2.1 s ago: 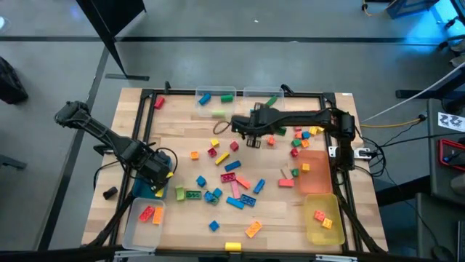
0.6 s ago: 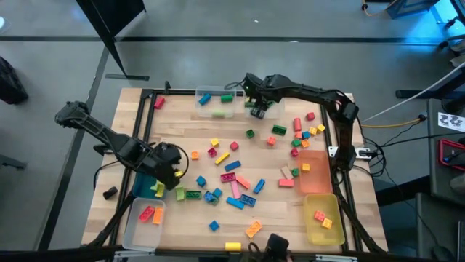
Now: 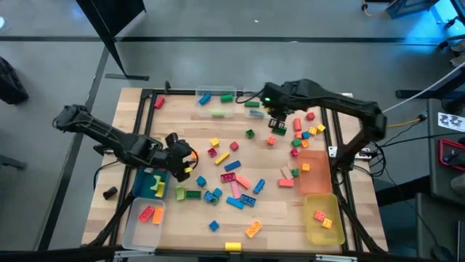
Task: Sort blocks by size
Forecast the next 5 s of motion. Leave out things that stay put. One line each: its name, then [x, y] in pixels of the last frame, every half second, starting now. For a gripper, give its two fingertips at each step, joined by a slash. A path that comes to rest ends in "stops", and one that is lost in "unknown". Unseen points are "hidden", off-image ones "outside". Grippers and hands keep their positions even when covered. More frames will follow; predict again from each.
long red block: [286, 183] [286, 183] [286, 183] hidden hidden hidden hidden [240, 179] [238, 177] stops
robot's left gripper: [193, 151]/[196, 160] [197, 147]/[200, 156] [198, 147]/[202, 156] [198, 147]/[202, 156] [198, 147]/[202, 156] [198, 147]/[202, 156] [202, 146]/[205, 155] [222, 152]/[222, 164] [233, 159]/[233, 170] [235, 165]/[235, 177] [236, 165]/[236, 176]
robot's right gripper: [277, 113]/[280, 106] [286, 151]/[289, 144] [284, 180]/[285, 173] [283, 184]/[284, 177] [284, 188]/[285, 180] [283, 187]/[283, 184] [259, 188]/[259, 186] [239, 180]/[239, 177] stops

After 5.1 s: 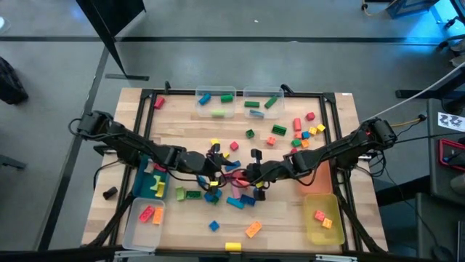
long red block: [236, 175] [235, 175] [235, 173] [224, 169] [186, 168] [159, 172] [155, 172] hidden [158, 167] hidden hidden
robot's left gripper: [237, 166]/[236, 177] [237, 165]/[237, 177] [237, 168]/[237, 174] [232, 166]/[232, 172] [180, 158]/[182, 163] [153, 165]/[156, 169] [152, 165]/[156, 170] [152, 164]/[157, 169] [183, 163]/[186, 169] [201, 167]/[203, 176] [200, 174]/[202, 183]
robot's right gripper: [238, 178]/[238, 175] [237, 178]/[237, 175] [236, 177]/[236, 174] [237, 178]/[238, 170] [254, 176]/[254, 167] stops

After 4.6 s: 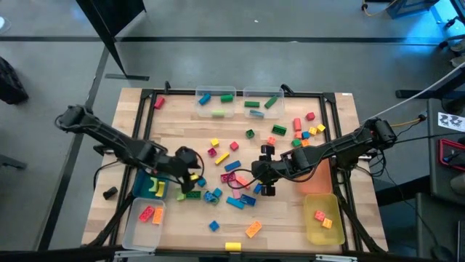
robot's left gripper: [202, 168]/[204, 177] [200, 174]/[203, 183] [200, 175]/[203, 183] [203, 176]/[206, 185] [203, 175]/[208, 181] [205, 176]/[210, 182] [208, 176]/[209, 177] [192, 169]/[192, 170] [162, 182]/[163, 182] [158, 178]/[161, 182] [177, 179]/[178, 185]
robot's right gripper: [254, 176]/[255, 167] [254, 176]/[254, 167] [254, 176]/[255, 167] [254, 176]/[254, 167] [254, 176]/[254, 167] [254, 176]/[254, 167] [249, 177]/[251, 169] [242, 182]/[245, 174] [242, 184]/[245, 177] [244, 186]/[247, 179] [242, 186]/[243, 182]

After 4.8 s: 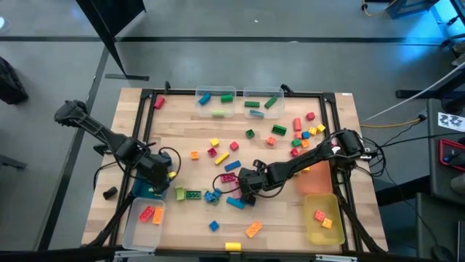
red studded brick: [242, 182] [236, 180] [229, 178] [224, 177] [222, 178] [220, 179] [193, 197] [154, 214] [142, 230] [141, 234] [140, 235]
robot's left gripper: [164, 180]/[167, 185] [195, 173]/[195, 180] [213, 177]/[212, 185] [219, 174]/[218, 182] [219, 178]/[218, 186] [219, 179]/[219, 183] [197, 192]/[196, 196] [146, 212]/[147, 215] [141, 211]/[145, 216] [153, 205]/[156, 210] [173, 192]/[175, 198]
robot's right gripper: [244, 185]/[246, 182] [232, 187]/[233, 182] [226, 184]/[227, 179] [226, 184]/[227, 179] [223, 184]/[224, 179] [221, 185]/[222, 178] [228, 190]/[228, 179] [248, 187]/[247, 176] [255, 185]/[254, 175] [266, 185]/[261, 177] [260, 186]/[256, 177]

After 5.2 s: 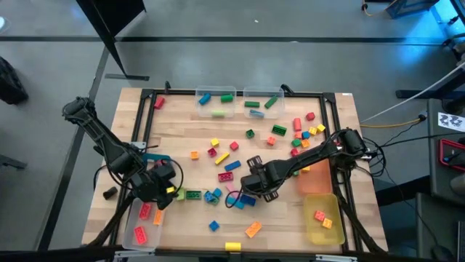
robot's left gripper: [177, 189]/[179, 195] [179, 186]/[181, 193] [182, 182]/[183, 189] [183, 179]/[183, 187] [183, 179]/[183, 187] [183, 179]/[183, 187] [183, 179]/[184, 187] [183, 179]/[184, 187] [188, 178]/[188, 186] [206, 173]/[205, 182] [218, 181]/[216, 187]
robot's right gripper: [259, 183]/[255, 174] [261, 184]/[265, 175] [250, 185]/[257, 178] [252, 182]/[259, 176] [253, 184]/[260, 178] [254, 185]/[257, 176] [264, 193]/[257, 186] [265, 193]/[258, 186] [262, 192]/[259, 186] [244, 181]/[241, 175] [228, 180]/[226, 173]

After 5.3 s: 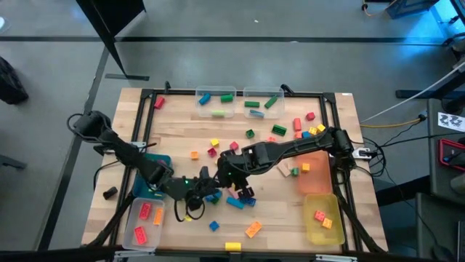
long blue block: [217, 190] [215, 191] [215, 191] [215, 193] [204, 207] [183, 211] [161, 211] [151, 211] stops
robot's left gripper: [223, 185]/[220, 190] [225, 184]/[223, 188] [225, 183]/[224, 185] [223, 187]/[222, 190] [209, 205]/[208, 209] [159, 212]/[158, 216] [143, 208]/[145, 212] [145, 210]/[147, 216] [178, 188]/[180, 193] [200, 185]/[200, 193] [203, 183]/[203, 190]
robot's right gripper: [229, 185]/[226, 178] [227, 189]/[224, 182] [225, 191]/[222, 183] [224, 189]/[221, 178] [239, 186]/[236, 171] [245, 182]/[242, 167] [245, 182]/[242, 167] [254, 177]/[251, 162] [265, 169]/[265, 153] [278, 171]/[281, 156] [276, 174]/[280, 159]

